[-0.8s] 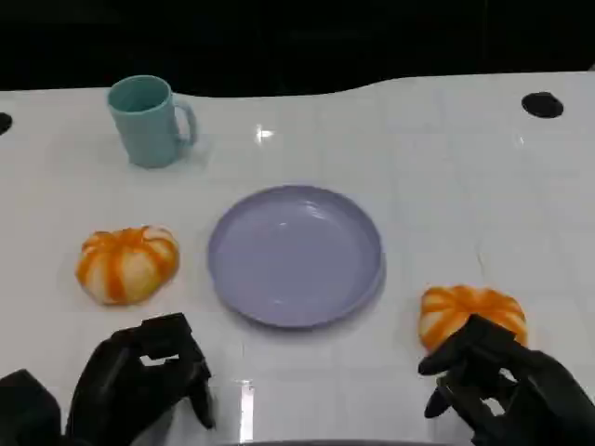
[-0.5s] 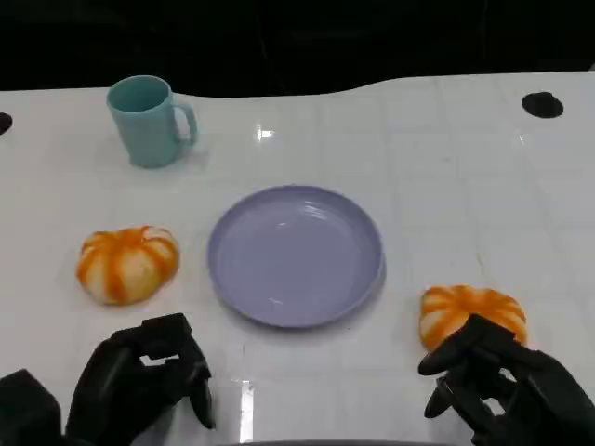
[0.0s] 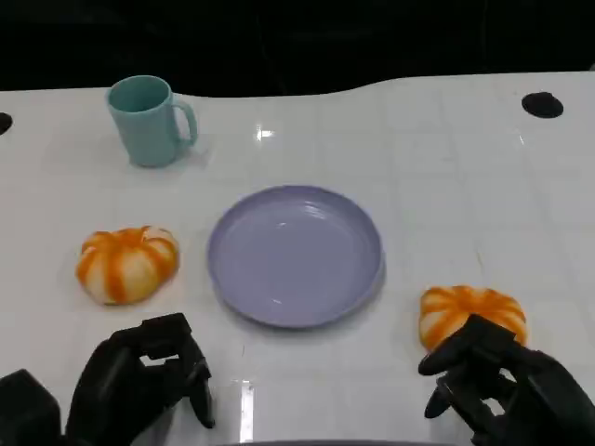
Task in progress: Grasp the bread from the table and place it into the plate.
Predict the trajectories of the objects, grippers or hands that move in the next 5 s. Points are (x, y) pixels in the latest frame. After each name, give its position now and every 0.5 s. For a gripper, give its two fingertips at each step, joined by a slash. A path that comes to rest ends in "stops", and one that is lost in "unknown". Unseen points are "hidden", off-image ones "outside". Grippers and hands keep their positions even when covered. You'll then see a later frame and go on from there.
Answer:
orange striped bread roll: (472, 329) (472, 329) (472, 329) (472, 329) (472, 329) (472, 329) (472, 329) (472, 329) (473, 332) (478, 327) (477, 298)
right gripper: (440, 382)/(419, 370) (440, 382)/(419, 370) (450, 367)/(425, 334) (462, 390)/(429, 311) (475, 412)/(433, 292) (480, 402)/(426, 284) (482, 392)/(427, 284) (485, 394)/(430, 297) (480, 380)/(433, 315) (483, 368)/(441, 319) (483, 345)/(442, 295)

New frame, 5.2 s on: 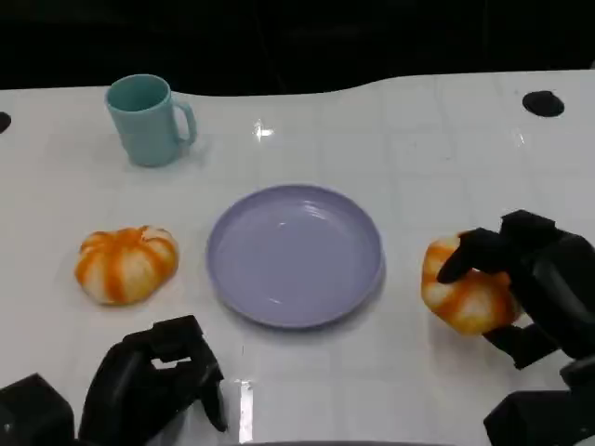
orange striped bread roll: (474, 282) (396, 236) (356, 223) (302, 237) (269, 279) (284, 276) stops
left gripper: (209, 392)/(224, 430) (211, 394)/(226, 433) (215, 398)/(229, 437) (214, 407)/(228, 444) (219, 415)/(232, 444) (219, 414)/(232, 444) (219, 411)/(233, 444) (218, 406)/(234, 444) (214, 403)/(229, 444) (208, 401)/(223, 442) (204, 404)/(219, 444)
right gripper: (482, 332)/(440, 280) (403, 278)/(364, 230) (362, 265)/(322, 217) (326, 262)/(290, 193) (321, 279)/(287, 196) (339, 295)/(308, 200) (381, 295)/(351, 257) (438, 352)/(417, 352) (458, 384)/(438, 384) (460, 390)/(440, 388) (459, 384)/(438, 378)

